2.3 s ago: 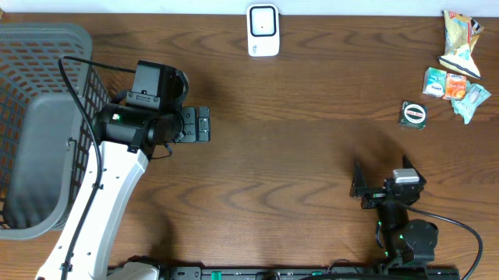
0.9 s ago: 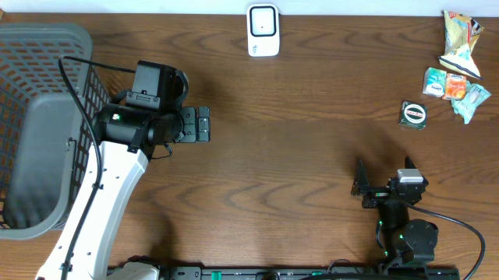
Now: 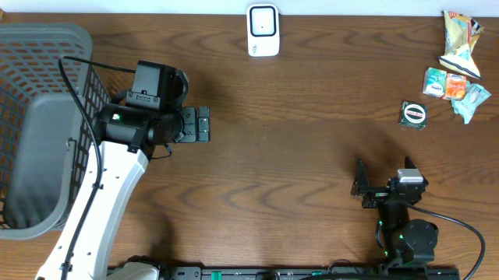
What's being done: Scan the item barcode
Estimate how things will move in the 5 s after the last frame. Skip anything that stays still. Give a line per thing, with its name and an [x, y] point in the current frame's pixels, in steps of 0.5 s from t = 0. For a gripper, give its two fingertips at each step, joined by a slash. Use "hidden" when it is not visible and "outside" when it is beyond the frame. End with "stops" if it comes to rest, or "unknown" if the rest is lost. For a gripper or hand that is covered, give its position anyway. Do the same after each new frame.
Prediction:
robot's left gripper: [167, 122]/[207, 123] [167, 122]/[207, 123] [167, 122]/[207, 123] [167, 122]/[207, 124] [168, 135]/[207, 136] [177, 144]/[213, 146] [167, 158]/[201, 160] [166, 155]/[201, 161] [165, 159]/[200, 168] [155, 161]/[192, 166] [145, 157]/[185, 162]

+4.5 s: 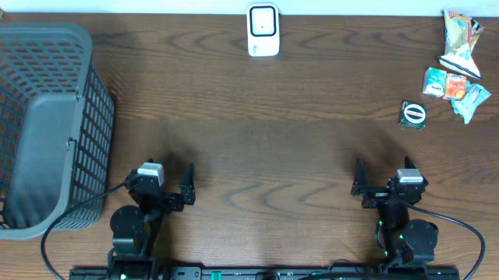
robot's left gripper: [155, 161]/[192, 166] [145, 157]/[185, 162] [142, 156]/[183, 162] [130, 159]/[172, 159] [127, 160]/[168, 159] [128, 159]/[170, 159] [128, 159]/[170, 159] [128, 159]/[170, 159] [132, 158]/[174, 160] stops

